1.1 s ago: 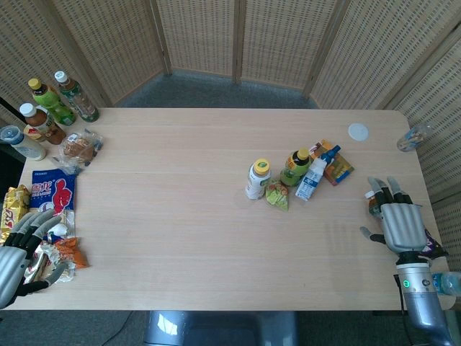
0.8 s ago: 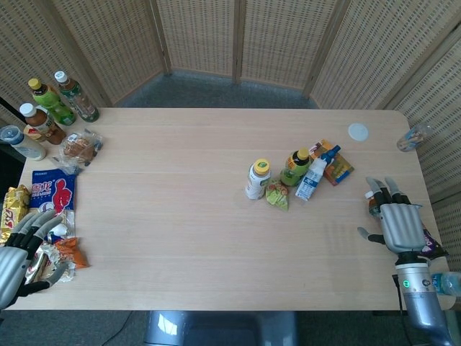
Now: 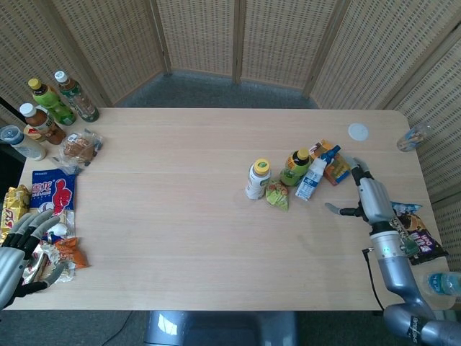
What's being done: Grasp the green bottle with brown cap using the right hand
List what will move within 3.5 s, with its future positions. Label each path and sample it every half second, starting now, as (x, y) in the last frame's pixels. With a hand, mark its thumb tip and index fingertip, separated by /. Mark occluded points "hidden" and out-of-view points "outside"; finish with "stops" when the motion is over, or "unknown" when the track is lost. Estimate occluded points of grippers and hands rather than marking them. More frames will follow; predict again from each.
green bottle with yellow-brown cap: (295, 168) (295, 168) (295, 168) (294, 168) (294, 168) (297, 168) (303, 163) (309, 152)
left robot hand: (65, 264)/(60, 218) (59, 264)/(54, 219) (59, 264)/(54, 219) (58, 264)/(53, 219) (55, 265)/(49, 219) (52, 266)/(46, 219) (55, 265)/(49, 219) (58, 265)/(52, 220)
right robot hand: (326, 204)/(344, 157) (312, 187)/(326, 140) (303, 181)/(315, 138) (292, 179)/(302, 137) (283, 174)/(291, 137) (287, 172)/(293, 147) (293, 168)/(299, 147) (299, 160)/(304, 136)

